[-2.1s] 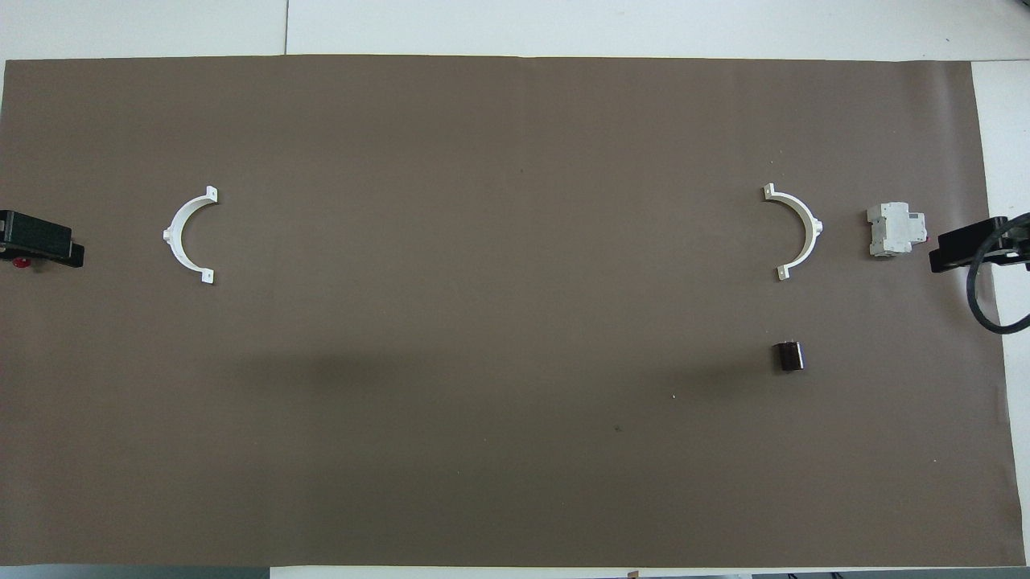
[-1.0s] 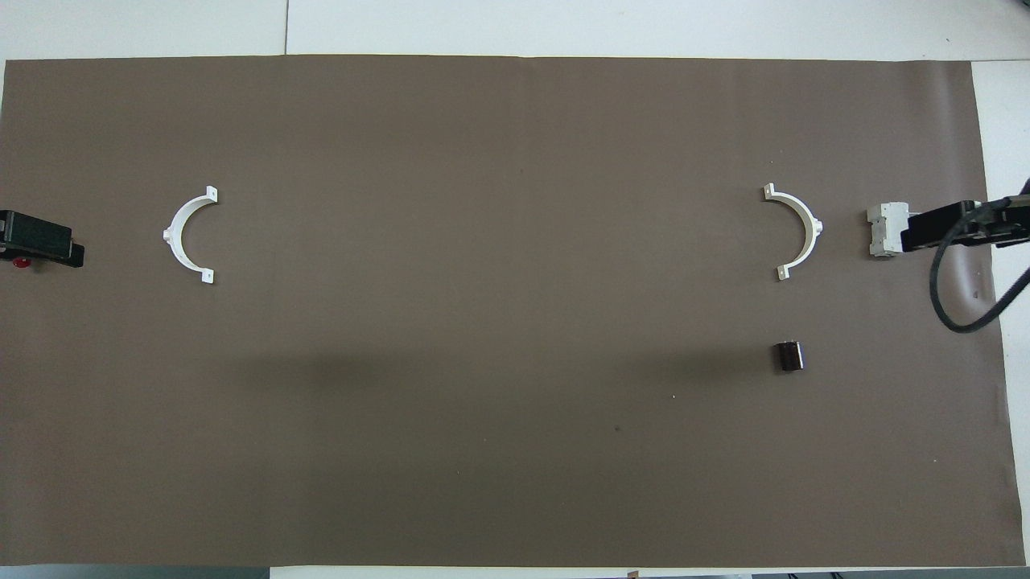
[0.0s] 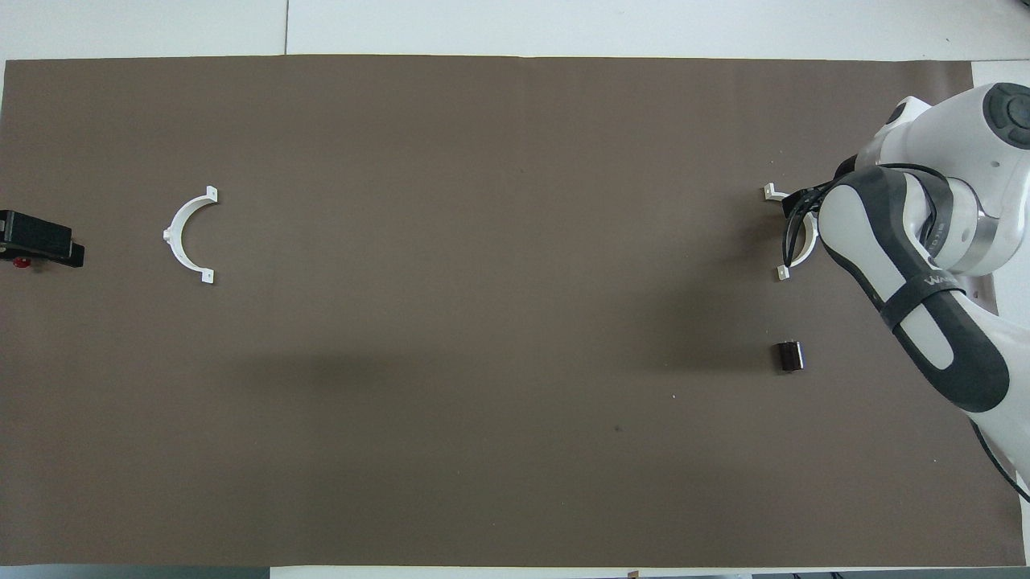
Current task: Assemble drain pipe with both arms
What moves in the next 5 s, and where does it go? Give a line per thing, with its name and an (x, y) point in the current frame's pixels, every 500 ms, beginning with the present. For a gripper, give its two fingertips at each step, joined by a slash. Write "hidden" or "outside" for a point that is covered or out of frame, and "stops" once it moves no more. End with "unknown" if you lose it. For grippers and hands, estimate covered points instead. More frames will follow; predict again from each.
white half-ring pipe clamp: (191, 235) (191, 235) (191, 235) (191, 235) (191, 235) (191, 235) (191, 235) (191, 235) (191, 235) (196, 235) (223, 215)
white half-ring pipe clamp: (793, 232) (793, 232) (782, 227) (685, 216) (568, 213) (556, 227) (544, 250) hidden (544, 251) stops
robot's left gripper: (72, 255)/outside (72, 256)/outside (72, 256)/outside (72, 256)/outside (72, 256)/outside (74, 258)/outside (134, 243)/(60, 248) (167, 220)/(106, 227) (195, 232)/(140, 232) (183, 234)/(162, 233) (198, 214)/(185, 213)
robot's right gripper: (832, 200)/(789, 210) (827, 218)/(796, 226) (818, 226)/(806, 230) (714, 192)/(701, 194) (583, 214)/(571, 213) (570, 233)/(558, 232) (570, 248)/(558, 248) (583, 233)/(542, 233) (757, 187)/(687, 177) (988, 254)/(895, 243) (992, 262)/(898, 255)

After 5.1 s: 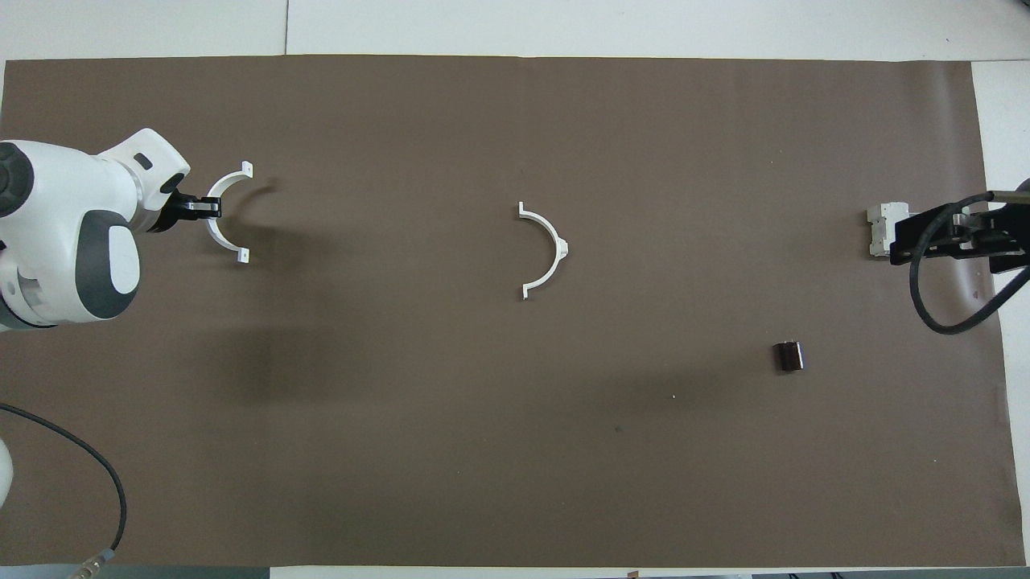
white half-ring pipe clamp: (227, 212) (343, 213) (429, 238) (464, 248) (478, 246) (481, 246) stops
robot's left gripper: (211, 209)/(199, 209) (325, 212)/(312, 212) (429, 242)/(417, 242) (457, 247)/(445, 246) (469, 241)/(457, 240) (472, 240)/(460, 239) stops
robot's right gripper: (994, 261)/(900, 253) (1007, 260)/(914, 252) (1022, 257)/(930, 252) stops

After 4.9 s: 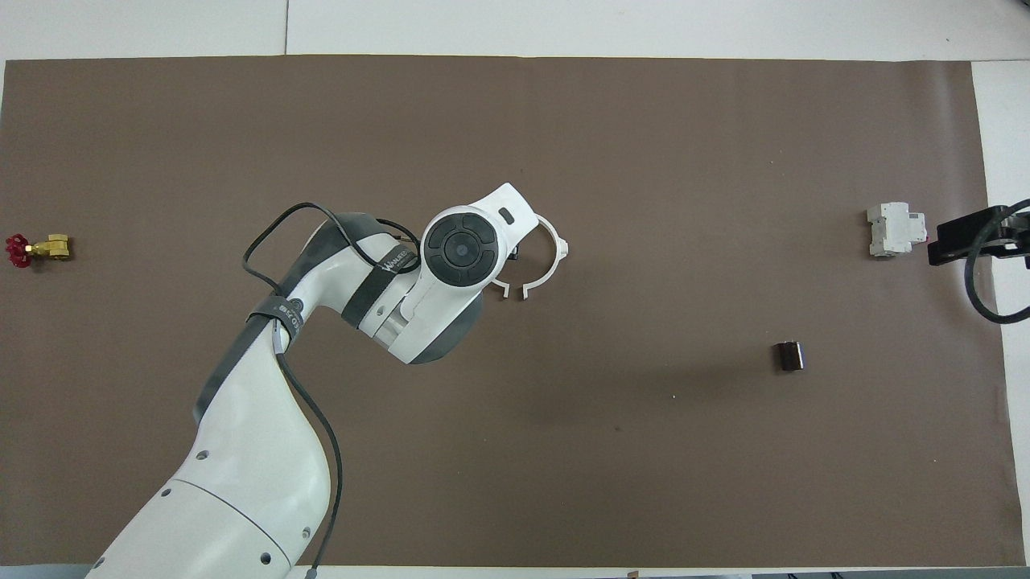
white half-ring pipe clamp: (486, 249) (496, 255) (503, 257) (495, 250) (493, 242) (500, 240) (507, 243) stops
robot's left gripper: (478, 243)/(466, 242) (483, 249)/(471, 249) (493, 257)/(481, 257) (479, 245)/(467, 245) (480, 238)/(469, 238) (490, 238)/(478, 238) (494, 239)/(483, 239) (508, 238)/(474, 237) (511, 227)/(454, 228) (387, 221)/(324, 225) (252, 216)/(182, 225)

